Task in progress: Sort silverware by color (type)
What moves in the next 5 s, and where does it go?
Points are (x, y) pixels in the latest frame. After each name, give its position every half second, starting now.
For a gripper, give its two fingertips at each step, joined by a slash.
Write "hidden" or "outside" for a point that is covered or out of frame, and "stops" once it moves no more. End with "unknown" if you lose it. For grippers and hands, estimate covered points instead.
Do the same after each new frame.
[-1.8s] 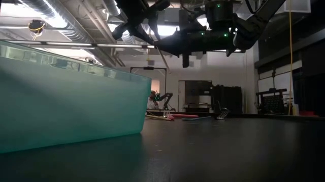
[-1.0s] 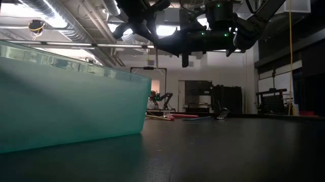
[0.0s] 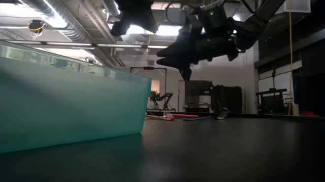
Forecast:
gold fork: (148, 18) hidden (71, 21) (65, 32) (63, 48) hidden hidden hidden hidden hidden hidden
left gripper: (154, 33)/(157, 31) (122, 6)/(127, 5) (92, 21)/(98, 20) (82, 47)/(88, 45) (83, 61)/(89, 60) (84, 71)/(92, 68) (93, 65)/(103, 64) (105, 56)/(117, 57) (114, 51)/(126, 53) (119, 54)/(128, 53) (124, 56)/(130, 52)
right gripper: (156, 54)/(156, 62) (165, 77)/(166, 84) (167, 82)/(168, 89) (167, 82)/(168, 89) (167, 82)/(168, 89) (167, 82)/(168, 89) (178, 89)/(184, 95) (193, 96)/(203, 101) (202, 104)/(215, 107) (204, 110)/(214, 112) (206, 116)/(213, 116)

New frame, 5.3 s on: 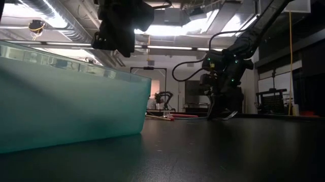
silver fork: (208, 117) (210, 99) (211, 84) hidden hidden hidden hidden hidden hidden hidden hidden
left gripper: (127, 58)/(132, 52) (128, 49)/(132, 44) (129, 42)/(133, 38) (130, 42)/(134, 38) stops
right gripper: (208, 120)/(213, 119) (211, 101)/(215, 102) (213, 86)/(216, 88) outside outside outside outside outside outside outside outside

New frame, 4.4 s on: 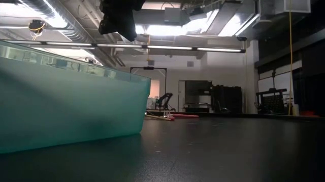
left gripper: (132, 41)/(136, 37) (132, 41)/(136, 37) (132, 41)/(136, 37) (132, 41)/(136, 37) (133, 43)/(137, 39) (145, 43)/(149, 39) (145, 64)/(152, 60) (142, 89)/(151, 86) (140, 110)/(150, 107) (140, 117)/(150, 115) (144, 117)/(152, 115)

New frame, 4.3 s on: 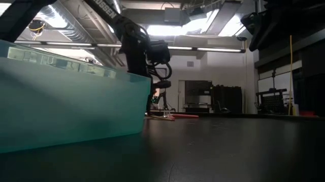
gold utensil: (157, 117) (159, 117) (160, 117) (162, 117) (159, 117) (155, 117) (152, 117) (150, 117) (143, 117) hidden hidden
left gripper: (139, 117)/(149, 115) (143, 117)/(151, 115) (146, 116)/(153, 115) (149, 116)/(155, 115) (145, 117)/(152, 115) (141, 117)/(149, 115) (136, 117)/(146, 115) (136, 117)/(145, 116) (135, 117)/(141, 116) (134, 114)/(138, 114) (143, 91)/(147, 90)

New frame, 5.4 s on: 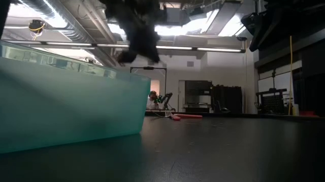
gold utensil: (141, 55) (95, 39) (55, 32) (43, 57) hidden hidden hidden hidden hidden hidden hidden
left gripper: (155, 63)/(159, 61) (105, 55)/(110, 53) (68, 54)/(74, 53) (79, 76)/(85, 75) (80, 76)/(93, 76) (96, 70)/(112, 68) (135, 54)/(144, 48) (171, 47)/(177, 40) (179, 69)/(184, 64) (180, 90)/(184, 87) (181, 102)/(185, 100)
right gripper: (249, 50)/(253, 51) (239, 37)/(243, 38) (231, 26)/(234, 29) (231, 25)/(233, 28) (231, 25)/(233, 28) (230, 24)/(232, 27) (228, 21)/(231, 24) (227, 20)/(229, 23) (226, 21)/(228, 23) stops

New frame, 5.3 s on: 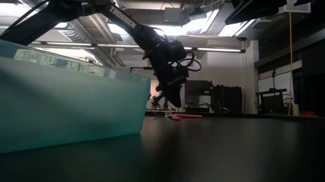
red-handled utensil: (180, 116) (180, 116) (180, 116) (180, 116) (180, 116) (180, 116) (180, 116) (161, 113) (157, 115) stops
left gripper: (177, 108)/(181, 106) (176, 110)/(179, 109) (174, 112)/(177, 111) (172, 113)/(176, 112) (172, 114)/(175, 112) (168, 115)/(171, 113) (161, 116)/(165, 115) (139, 117)/(144, 116) (139, 116)/(145, 115) (151, 114)/(153, 113) (146, 117)/(150, 117)

